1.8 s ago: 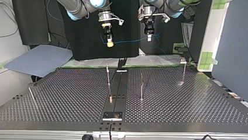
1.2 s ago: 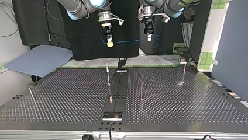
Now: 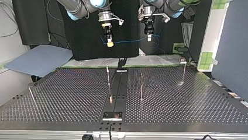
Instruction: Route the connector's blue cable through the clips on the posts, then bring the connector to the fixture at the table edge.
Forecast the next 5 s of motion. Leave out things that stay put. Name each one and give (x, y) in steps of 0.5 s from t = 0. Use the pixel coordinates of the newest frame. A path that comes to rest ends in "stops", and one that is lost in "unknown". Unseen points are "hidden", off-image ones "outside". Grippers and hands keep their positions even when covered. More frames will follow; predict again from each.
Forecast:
thin blue cable with connector: (139, 40) (139, 40) (139, 40) (139, 39) (139, 36) (138, 37) (137, 39) (136, 44) (133, 52) (131, 57) (132, 60)
robot's left gripper: (149, 40) (149, 40) (149, 40) (150, 40) (150, 37) (150, 37) (150, 38) (149, 45) (151, 55) (156, 61) (158, 65)
robot's right gripper: (111, 44) (111, 44) (111, 44) (111, 44) (111, 40) (109, 42) (108, 42) (107, 46) (98, 54) (89, 61) (90, 65)

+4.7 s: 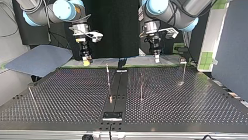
thin blue cable with connector: (131, 58) (132, 61) (134, 65) (133, 69) (134, 72) (134, 75) (134, 75) (134, 76) (134, 80) stops
robot's left gripper: (157, 62) (156, 66) (157, 69) (153, 73) (154, 76) (155, 80) (156, 84) (156, 87) (157, 92) (159, 93) (159, 94)
robot's right gripper: (88, 63) (94, 67) (99, 69) (99, 73) (101, 73) (101, 76) (101, 76) (100, 78) (99, 81) (98, 83) (97, 88)

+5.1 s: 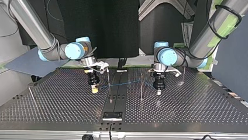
robot's left gripper: (159, 94) (159, 95) (156, 94) (158, 90) (155, 81) (154, 78) (151, 75) (146, 73) (146, 71) stops
robot's right gripper: (96, 89) (97, 87) (98, 86) (99, 86) (99, 86) (100, 85) stops

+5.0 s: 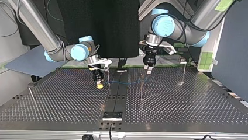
robot's left gripper: (148, 71) (147, 71) (142, 71) (132, 72) (125, 69) (127, 73) (130, 77) (135, 80) (134, 82) (134, 84) (133, 88)

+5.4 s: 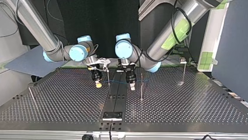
thin blue cable with connector: (133, 82) (133, 82) (134, 81) (133, 78) (133, 74) (133, 72) (133, 69) (133, 67) stops
robot's left gripper: (133, 87) (131, 88) (132, 85) (131, 81) (130, 77) (124, 70) (123, 68) (124, 64) (124, 61) (123, 61) (122, 63)
robot's right gripper: (100, 84) (100, 84) (100, 83) (97, 80) (95, 77) (97, 73) (98, 70) (99, 64) (98, 62) (96, 61) (92, 62)

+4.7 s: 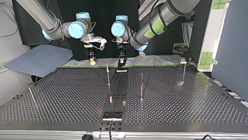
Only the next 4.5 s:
thin blue cable with connector: (133, 65) (132, 66) (131, 67) (130, 68) (130, 68) (130, 68) (129, 69) (128, 68) (128, 68) (128, 70)
robot's left gripper: (122, 62) (121, 63) (121, 65) (121, 64) (121, 65) (121, 65) (120, 66) (118, 63) (118, 65) (117, 68)
robot's right gripper: (94, 61) (91, 62) (89, 65) (86, 65) (86, 66) (84, 68) (84, 69) stops

